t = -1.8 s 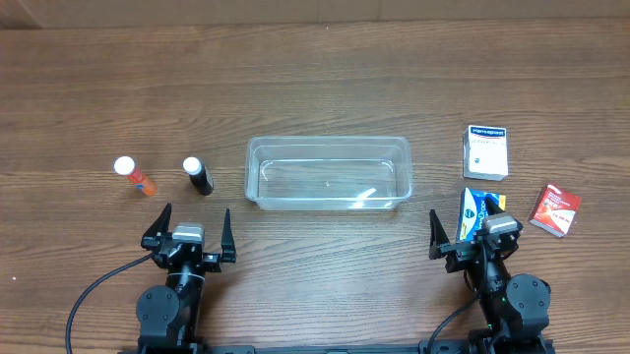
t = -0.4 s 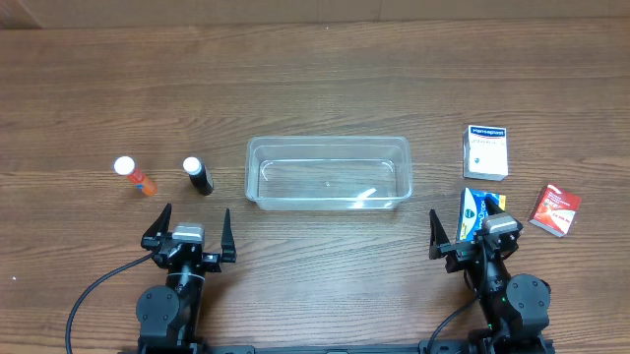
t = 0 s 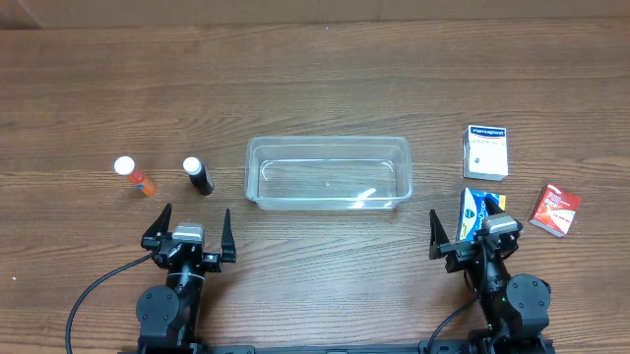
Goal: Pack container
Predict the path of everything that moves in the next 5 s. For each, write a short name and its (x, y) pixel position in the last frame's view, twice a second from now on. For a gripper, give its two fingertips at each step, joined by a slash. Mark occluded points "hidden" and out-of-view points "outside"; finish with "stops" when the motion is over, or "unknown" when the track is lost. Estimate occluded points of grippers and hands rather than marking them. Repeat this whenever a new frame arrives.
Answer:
robot's left gripper: (172, 206)/(228, 211) (172, 206)/(228, 211) (172, 206)/(228, 211) (172, 206)/(228, 211) (172, 206)/(228, 211) (172, 206)/(228, 211) (173, 210)/(227, 212) (156, 179)/(216, 177) (170, 187)/(226, 178) (163, 169)/(215, 154) (182, 175)/(216, 165)
robot's right gripper: (429, 214)/(484, 201) (429, 213)/(484, 201) (429, 214)/(484, 201) (429, 213)/(484, 201) (429, 213)/(484, 201) (429, 214)/(484, 201) (429, 212)/(481, 201) (435, 179)/(490, 173) (433, 184)/(488, 182) stops

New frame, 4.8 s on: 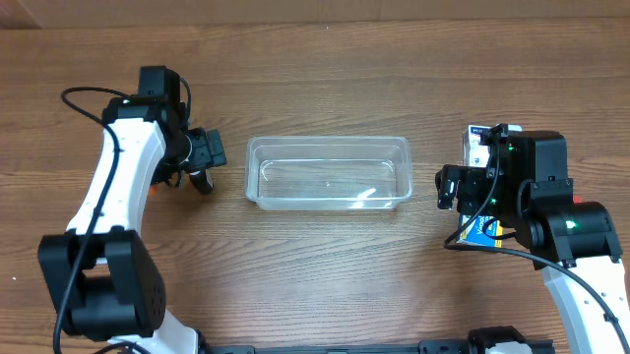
dark bottle with white cap: (199, 176) (222, 169) (246, 162) (270, 155) (271, 162) (270, 163) (270, 163) (270, 163) (270, 163) (270, 163) hidden
orange tube with white cap: (136, 176) (136, 176) (136, 176) (136, 176) (136, 176) (136, 176) (136, 176) (139, 176) (144, 175) (150, 174) (243, 170)
robot's left gripper: (172, 175)/(220, 161) (192, 172)/(205, 168) (203, 134)/(215, 131) (266, 148)/(277, 148) (271, 157)/(282, 157) (251, 136)/(301, 134) (60, 142)/(122, 108) (104, 192)/(150, 162) (123, 180)/(140, 169) (142, 170)/(153, 164) (247, 160)/(260, 160)

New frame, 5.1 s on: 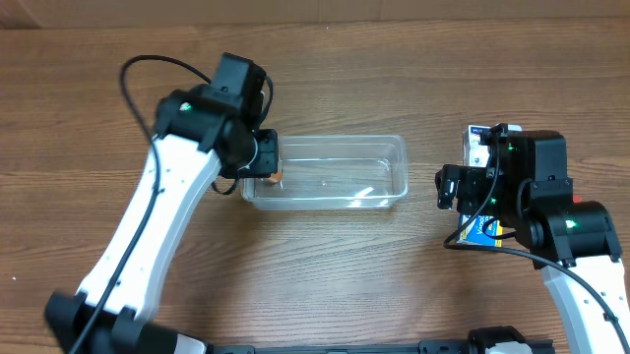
orange tube with white cap: (268, 169) (264, 180) (263, 186) (264, 189) stops
white Hansaplast box: (485, 152) (485, 152) (485, 152) (485, 152) (485, 152) (485, 152) (486, 152) (478, 131) (416, 126) (371, 163) (373, 172)
robot's left gripper: (257, 168)/(269, 168) (261, 184)/(272, 183) (257, 184)/(275, 183) (243, 142)/(287, 142) (106, 113)/(172, 90) stops
robot's right gripper: (437, 185)/(493, 184) (437, 185)/(493, 184) (437, 185)/(493, 184) (437, 187)/(493, 186) (493, 130)/(556, 141) (472, 148)/(523, 148) (466, 159)/(505, 158) (475, 141)/(511, 142) (371, 143)/(411, 136) (357, 177)/(391, 172) (352, 179)/(397, 172)

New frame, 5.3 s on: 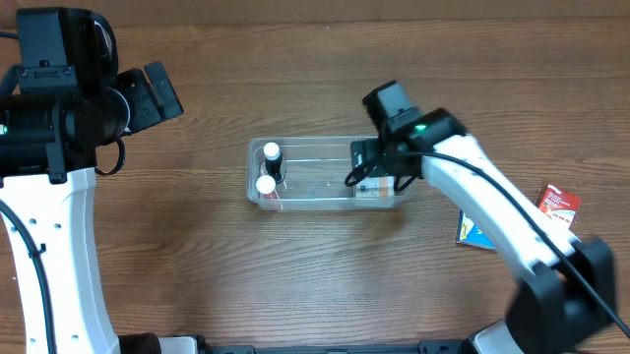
blue and yellow VapoDrops box: (481, 218) (481, 218) (481, 218) (482, 218) (482, 218) (483, 218) (483, 218) (481, 219) (479, 220) (475, 206) (444, 147)
robot's left gripper: (102, 114)/(168, 90) (102, 114)/(168, 90) (102, 114)/(168, 90) (102, 114)/(169, 90) (102, 114)/(168, 90) (102, 115)/(169, 91) (102, 115)/(169, 91) (102, 115)/(169, 91) (102, 114)/(169, 91) (102, 114)/(169, 91) (99, 129)/(170, 115)
robot's right gripper: (364, 169)/(413, 161) (478, 172)/(538, 187) (454, 211)/(505, 223) (457, 214)/(508, 226) (459, 212)/(510, 223) (456, 207)/(507, 217) (456, 209)/(507, 219) (460, 210)/(512, 215) (456, 216)/(506, 221) (459, 219)/(498, 223) (409, 124)/(451, 116)

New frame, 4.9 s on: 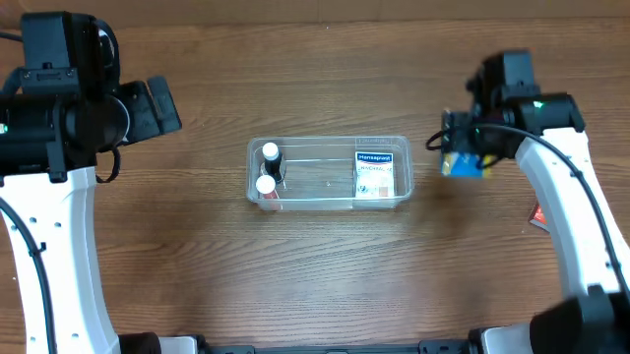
blue and yellow VapoDrops box: (466, 147) (357, 149) (336, 173) (333, 176) (330, 178) stops
small red box: (555, 210) (555, 210) (555, 210) (555, 210) (555, 210) (555, 210) (555, 210) (555, 210) (553, 210) (551, 208) (543, 188)
robot's left gripper: (98, 125)/(168, 107) (122, 151)/(186, 143) (122, 148)/(186, 140) (122, 148)/(186, 140) (122, 148)/(186, 139) stops
robot's right gripper: (441, 140)/(483, 137) (336, 153)/(374, 145) (317, 177)/(352, 173) (312, 175)/(349, 171) (319, 176)/(365, 168) (557, 116)/(621, 147) (548, 180)/(605, 205) (540, 197)/(593, 223) (535, 205)/(580, 227) (541, 206)/(572, 222) (533, 200)/(564, 216)

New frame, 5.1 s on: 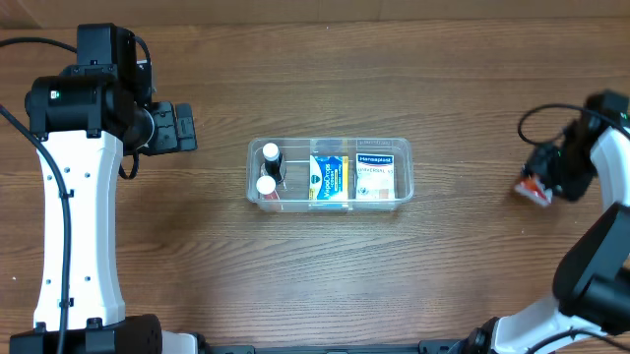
small red box: (540, 183) (409, 130) (374, 170) stops
robot's left gripper: (126, 144)/(189, 136) (126, 144)/(189, 136) (126, 144)/(189, 136) (126, 144)/(189, 136) (134, 118)/(196, 113) (147, 190)/(210, 189) (148, 232)/(211, 229) stops
robot's right gripper: (527, 176)/(560, 190) (397, 146)/(430, 144) (365, 176)/(395, 173) (362, 165)/(407, 160) (443, 98)/(498, 104) (459, 152)/(520, 161) (460, 210)/(521, 220) (451, 197)/(512, 197) (425, 205)/(481, 188) (420, 212)/(475, 193) (421, 212)/(475, 193)

